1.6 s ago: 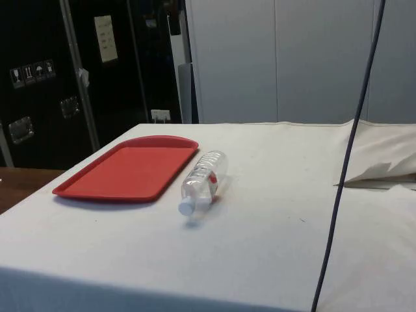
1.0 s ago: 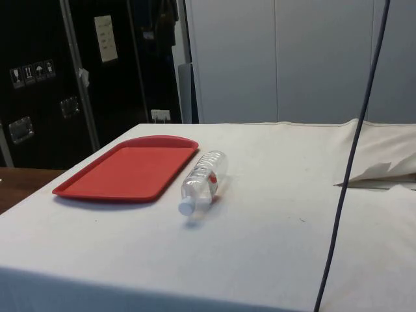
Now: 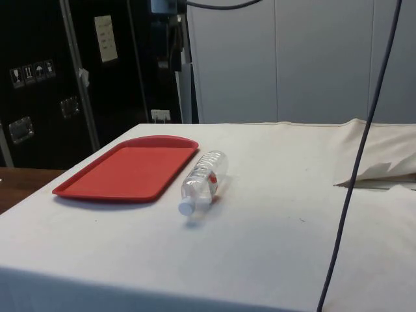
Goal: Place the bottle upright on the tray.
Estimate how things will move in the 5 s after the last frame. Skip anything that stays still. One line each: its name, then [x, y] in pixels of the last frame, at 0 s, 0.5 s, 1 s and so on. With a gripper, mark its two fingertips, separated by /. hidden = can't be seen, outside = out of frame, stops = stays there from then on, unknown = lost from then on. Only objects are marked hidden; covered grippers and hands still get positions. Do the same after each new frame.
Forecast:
black robot gripper: [176, 71]/[164, 79] [180, 83]/[172, 92] [185, 95]/[181, 106] [188, 106]/[188, 119] [190, 118]/[192, 131] [189, 126]/[194, 140] [186, 130]/[196, 145] [184, 135]/[197, 150] [184, 140]/[200, 156] [186, 146]/[205, 162] [186, 148]/[207, 164]

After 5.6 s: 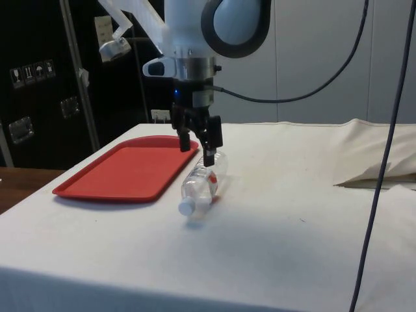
black robot gripper: [185, 151]/[209, 166] [183, 150]/[208, 164] [183, 151]/[210, 164] [183, 152]/[212, 164] [183, 154]/[215, 164] [186, 153]/[220, 161] [190, 150]/[225, 157] [191, 148]/[228, 154] [191, 148]/[229, 153] [187, 152]/[225, 155] [183, 156]/[222, 159]

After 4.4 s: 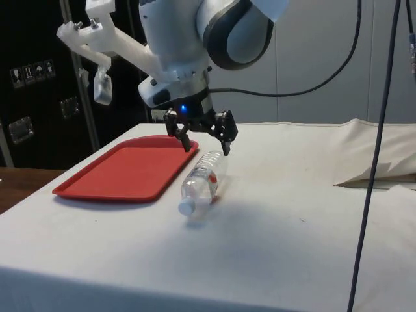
black robot gripper: [188, 151]/[226, 155] [184, 156]/[223, 158] [180, 160]/[220, 162] [180, 160]/[219, 162] [181, 160]/[221, 162] [182, 161]/[222, 164] [181, 162]/[221, 164] [182, 164]/[221, 168] [182, 171]/[220, 176] [181, 176]/[220, 182] [181, 177]/[220, 183]

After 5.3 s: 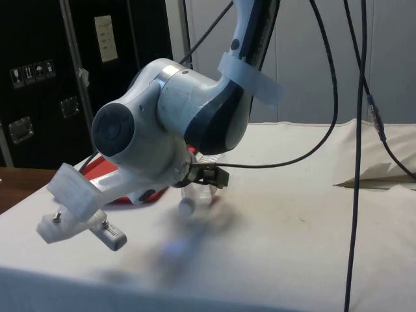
clear plastic bottle: [205, 179] [205, 179] [205, 179] [205, 179] [205, 179] [205, 179] [205, 179] [207, 180] [207, 179] [204, 171] [201, 163]
black robot gripper: [181, 177]/[220, 183] [180, 176]/[218, 182] [182, 178]/[220, 183] [184, 177]/[222, 183] [185, 175]/[223, 181] [186, 178]/[223, 183] [186, 178]/[224, 183] [192, 179]/[217, 183] [194, 178]/[214, 182] [191, 171]/[211, 174] [187, 162]/[207, 166]

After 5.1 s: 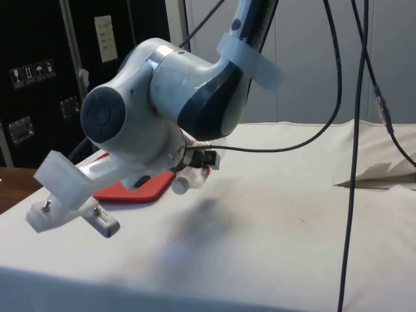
clear plastic bottle: [200, 161] [197, 152] [194, 141] [191, 131] [188, 124] [185, 119] [181, 120] [176, 120] [172, 120] [165, 123] [159, 130]
black robot gripper: [186, 160]/[207, 164] [182, 151]/[203, 155] [178, 140]/[199, 144] [175, 129]/[196, 135] [172, 122]/[193, 128] [167, 117]/[188, 123] [163, 118]/[184, 124] [157, 118]/[178, 124] [152, 118]/[173, 125] [146, 120]/[166, 127] [140, 126]/[159, 133]

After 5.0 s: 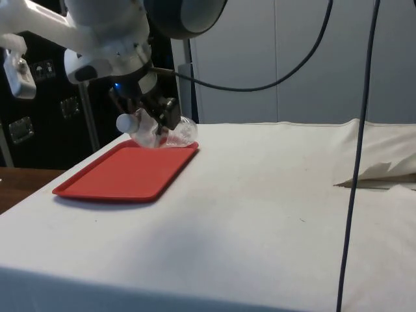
clear plastic bottle: [159, 130] [153, 131] [148, 133] [145, 132] [143, 130] [141, 128] [139, 126] [137, 123] [135, 119] [132, 116] [130, 115]
black robot gripper: [140, 126]/[159, 133] [136, 127]/[153, 134] [133, 127]/[147, 135] [131, 125]/[144, 134] [130, 122]/[142, 131] [129, 120]/[139, 128] [127, 117]/[137, 125] [126, 114]/[134, 122] [125, 110]/[132, 118] [123, 107]/[130, 115] [122, 105]/[127, 113]

